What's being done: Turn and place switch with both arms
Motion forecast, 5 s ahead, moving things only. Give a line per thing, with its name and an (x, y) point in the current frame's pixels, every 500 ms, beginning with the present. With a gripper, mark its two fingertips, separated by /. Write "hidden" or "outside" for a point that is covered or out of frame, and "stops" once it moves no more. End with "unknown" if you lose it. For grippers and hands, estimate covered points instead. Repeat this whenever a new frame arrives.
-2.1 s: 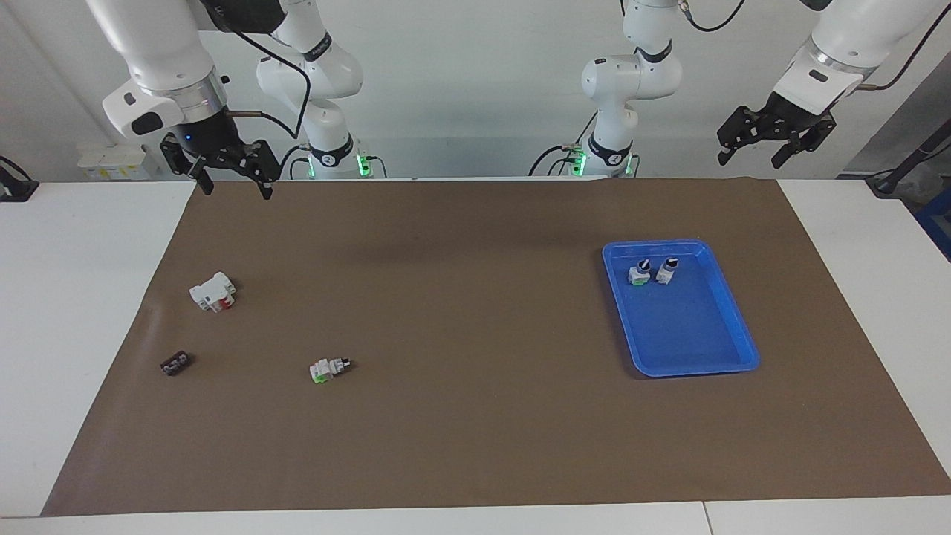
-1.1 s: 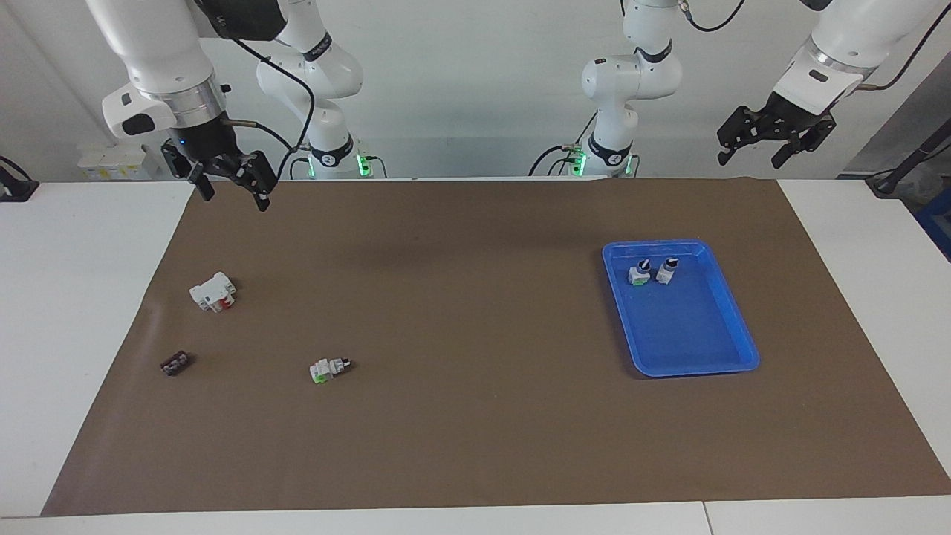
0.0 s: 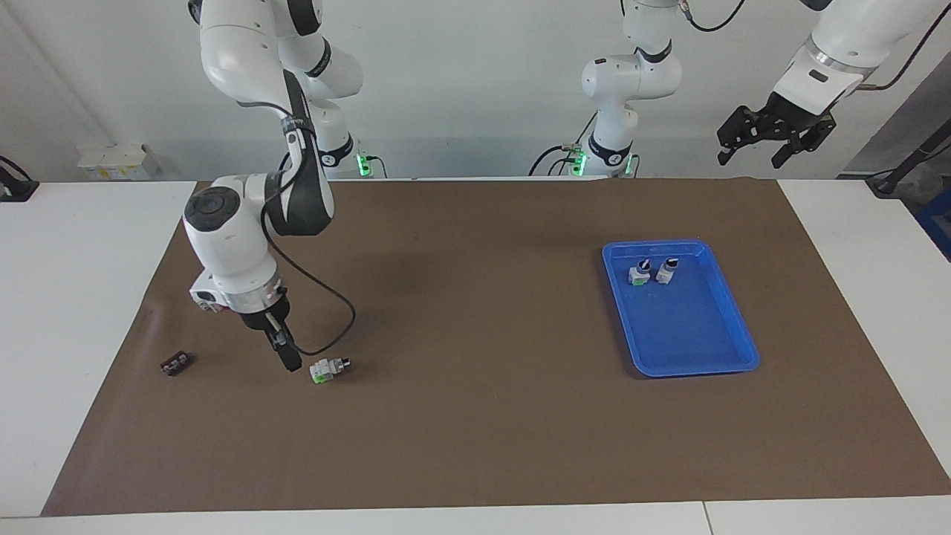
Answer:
white and green rotary switch: (330, 369) (330, 369) (330, 368) (333, 354) (357, 292) (429, 238) (543, 184) (583, 170) stops
robot's left gripper: (725, 160)/(775, 163) (725, 160)/(775, 163) (725, 160)/(775, 163) (725, 160)/(775, 163) (725, 160)/(775, 163) (720, 160)/(771, 163) (669, 150)/(716, 156) (627, 130)/(659, 137) (623, 137)/(644, 134) (614, 154)/(641, 148) (599, 146)/(638, 160)
robot's right gripper: (279, 336)/(296, 369) (308, 354)/(321, 388) (318, 368)/(324, 387) (321, 363)/(328, 373) (351, 299)/(353, 312) (453, 238)/(453, 252) (546, 194)/(549, 207) (578, 180)/(583, 192) stops

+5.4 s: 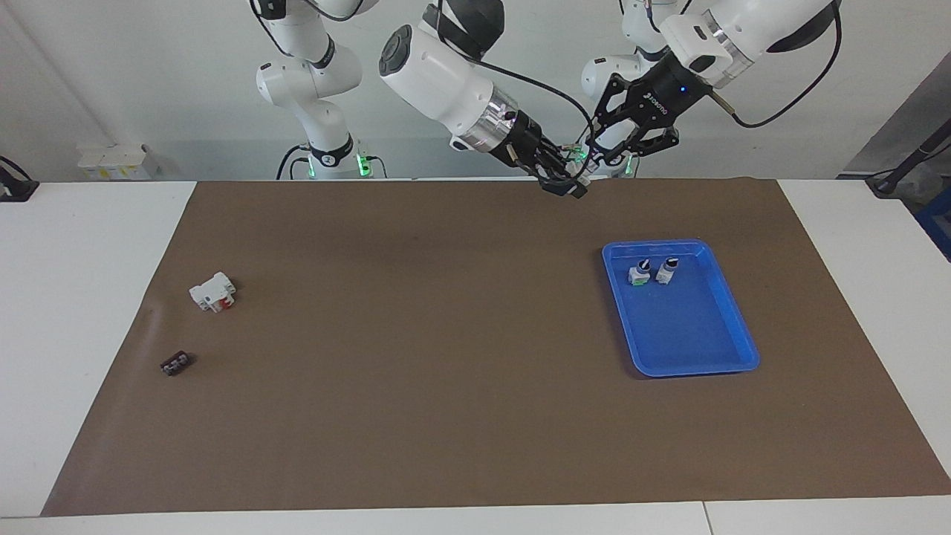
robot's left gripper: (589, 141)/(609, 159) (597, 148)/(608, 159) (596, 155)/(609, 168) (591, 151)/(603, 165) (591, 154)/(600, 165) (592, 156)/(599, 165) (594, 158)/(598, 162) (593, 156)/(597, 158) (587, 154)/(590, 155) stops

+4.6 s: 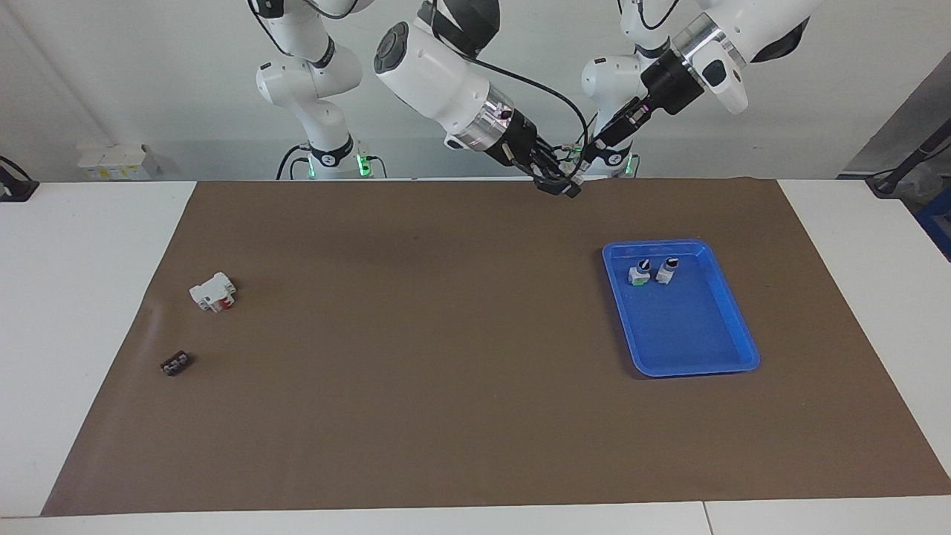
white and green rotary switch: (578, 172) (578, 173) (576, 175) (581, 183) (602, 212) (626, 244) (648, 268) (659, 281) (662, 284) (670, 287) (660, 293)
robot's left gripper: (587, 155)/(587, 154) (587, 159)/(587, 156) (588, 161)/(587, 158) (589, 163)/(588, 160) (617, 196)/(615, 192) (645, 233)/(643, 230) (661, 259)/(661, 256) (665, 272)/(668, 270) (667, 275)/(671, 274) (677, 276)/(682, 276) (670, 281)/(684, 281)
robot's right gripper: (571, 181)/(576, 193) (571, 184)/(577, 196) (571, 185)/(576, 197) (570, 183)/(578, 199) (551, 167)/(573, 190) (474, 177)/(514, 187) (376, 213)/(424, 220) (310, 229)/(361, 234) (234, 223)/(289, 225) (194, 200)/(250, 201) (182, 195)/(241, 195)

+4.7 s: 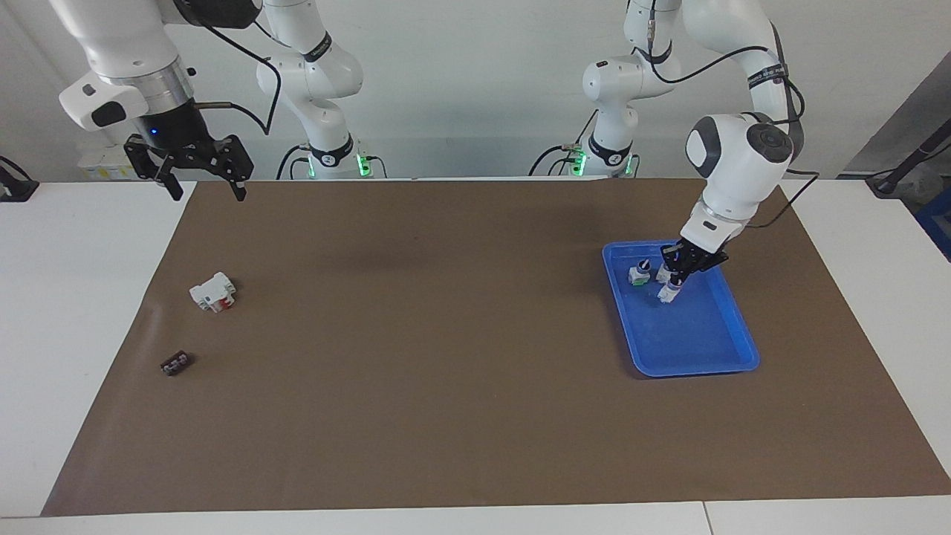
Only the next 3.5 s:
white and green rotary switch: (670, 290) (653, 295) (639, 299) stops
robot's left gripper: (676, 280)/(681, 280) (664, 279)/(691, 279) (689, 241)/(734, 241) (700, 193)/(753, 198) (707, 174)/(762, 180) (713, 156)/(766, 163) (717, 158)/(771, 164) (722, 158)/(775, 163)
robot's right gripper: (181, 197)/(240, 197) (186, 192)/(244, 192) (196, 190)/(252, 192) stops

